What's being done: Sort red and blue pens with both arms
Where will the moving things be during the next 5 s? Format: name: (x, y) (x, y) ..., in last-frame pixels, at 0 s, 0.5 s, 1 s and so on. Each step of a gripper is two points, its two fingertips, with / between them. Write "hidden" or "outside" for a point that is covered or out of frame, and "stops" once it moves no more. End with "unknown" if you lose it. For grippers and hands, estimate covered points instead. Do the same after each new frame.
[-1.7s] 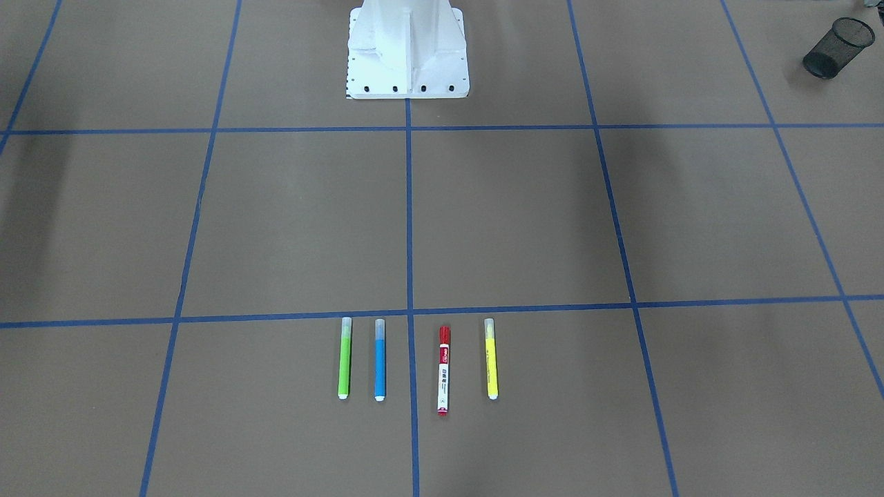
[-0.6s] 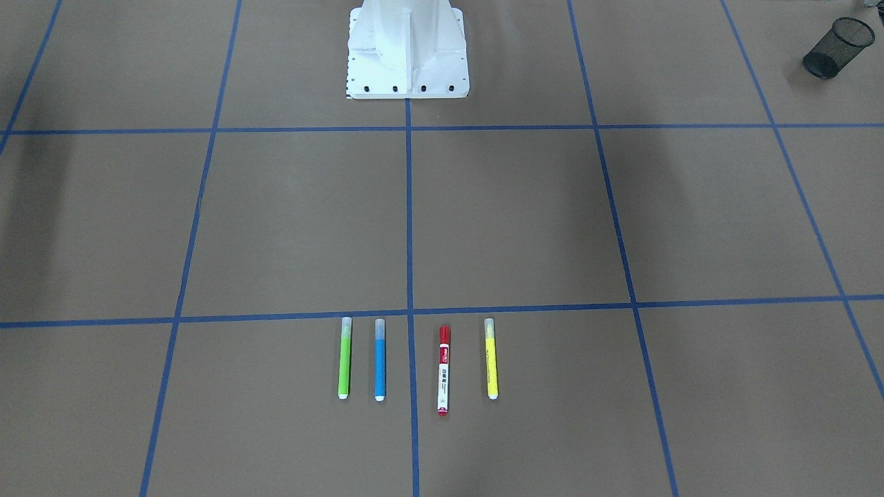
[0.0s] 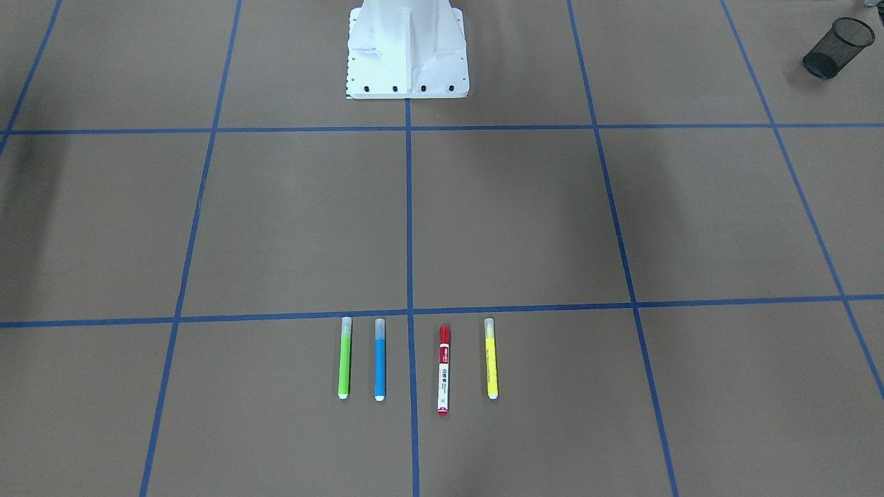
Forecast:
right gripper: outside outside outside (539, 258)/(597, 275) (502, 280)/(560, 292) (459, 305)/(518, 312) (418, 329)/(478, 331) (418, 335)/(470, 335) (426, 335)/(463, 335) (434, 334)/(456, 334) (437, 334)/(453, 334)

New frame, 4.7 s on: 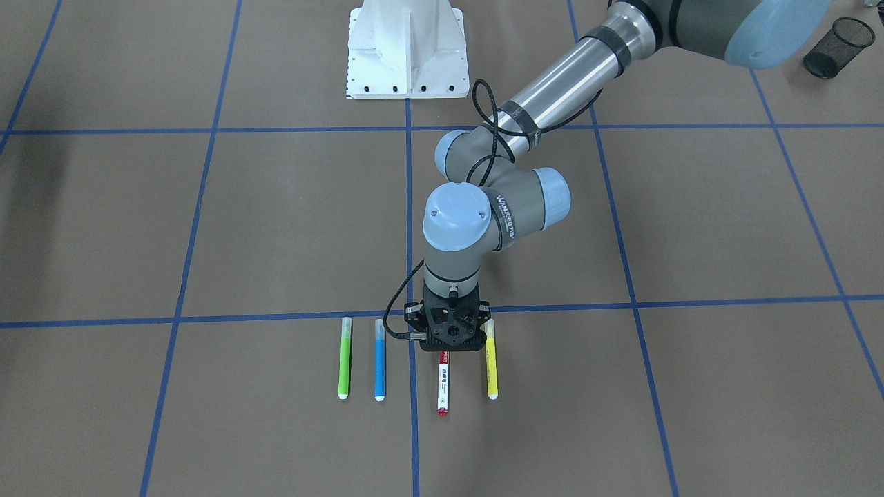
red and white marker: (443, 370) (444, 370) (444, 369) (445, 369) (437, 366) (492, 334) (569, 291) (654, 235) (750, 165) (845, 95) (876, 62)
right gripper: (437, 334)/(453, 334) (437, 333)/(453, 333) (438, 332)/(452, 332) (439, 331)/(452, 331) (433, 328)/(445, 328) (486, 295)/(498, 296) (559, 252)/(572, 254) (642, 199)/(654, 202) (735, 136)/(746, 137) (828, 73)/(838, 73) (859, 42)/(868, 42)

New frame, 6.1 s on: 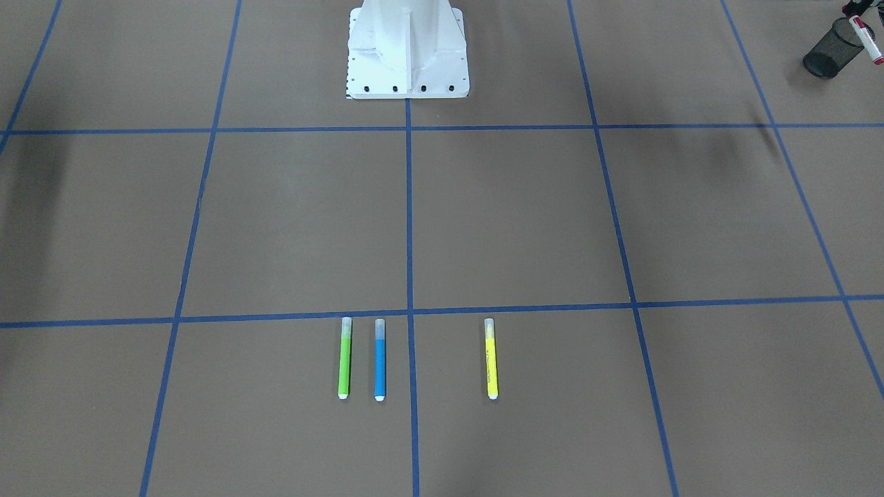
red and white marker: (865, 39) (862, 33) (868, 15) (869, 5) (865, 6) (860, 7) (854, 13) (848, 22) (843, 31) (841, 35) (840, 38)

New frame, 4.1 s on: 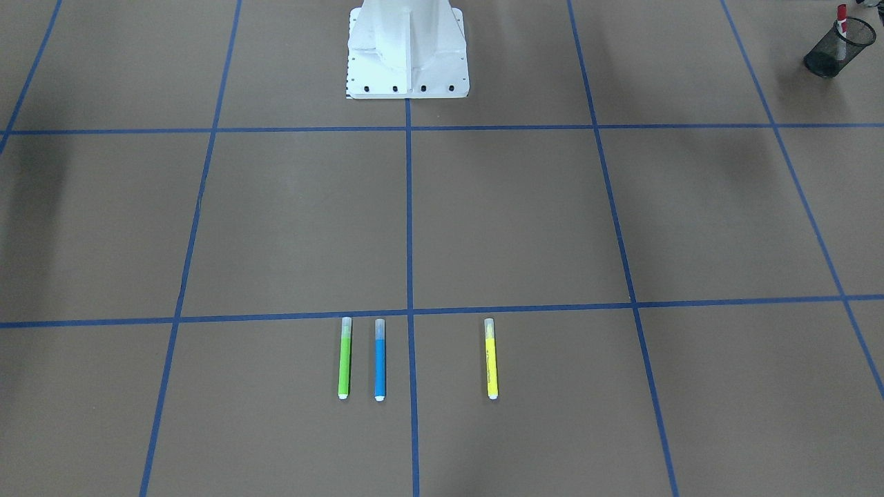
left gripper: outside outside outside outside outside outside outside outside (73, 273)/(138, 272) (183, 295)/(248, 293) (293, 317)/(357, 315)

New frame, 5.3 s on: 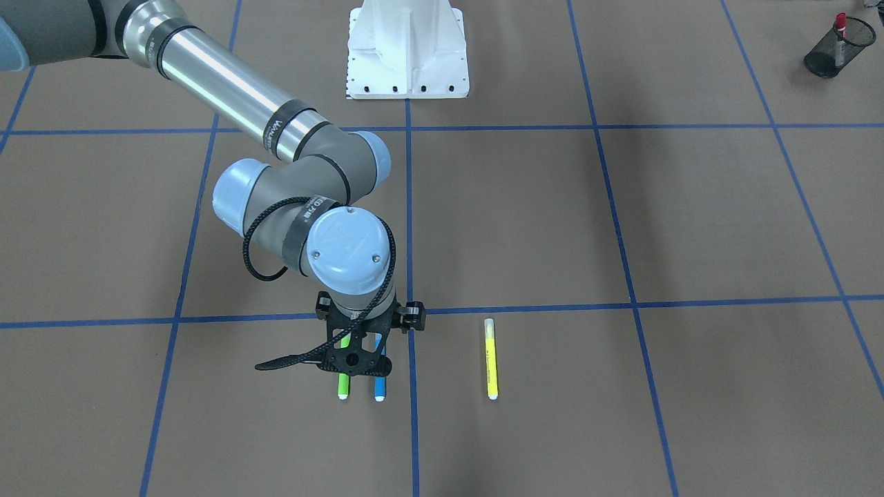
blue pen: (380, 359) (380, 359) (380, 359) (380, 359) (380, 359) (380, 359) (380, 359) (379, 359) (358, 353) (325, 342) (291, 332)
left gripper: (348, 329)/(412, 326) (350, 329)/(409, 326) (353, 329)/(407, 327) (355, 329)/(405, 327) (366, 329)/(395, 327) (371, 329)/(389, 328) (373, 328)/(387, 328) (373, 327)/(387, 327) (353, 320)/(366, 320) (320, 308)/(334, 307) (287, 296)/(301, 295)

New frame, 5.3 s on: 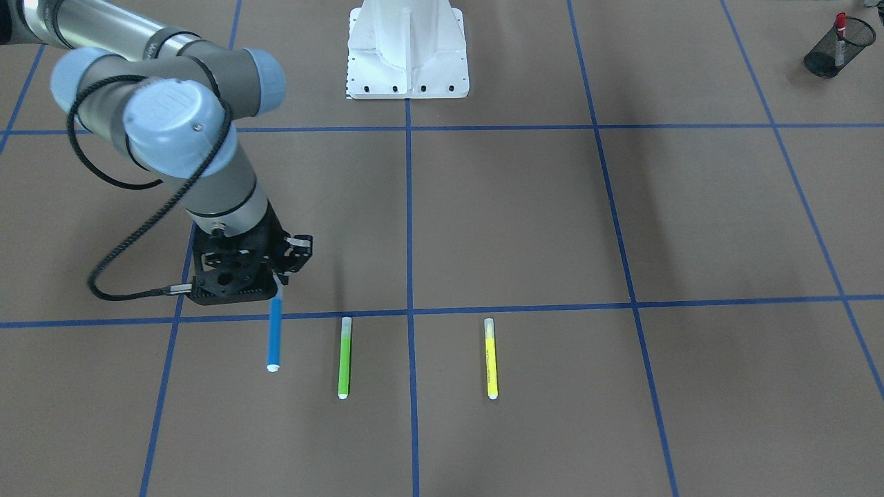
blue pen: (275, 327) (132, 301) hidden hidden hidden hidden hidden hidden hidden hidden hidden
left gripper: (271, 290)/(285, 289) (122, 264)/(136, 261) outside outside outside outside outside outside outside outside outside

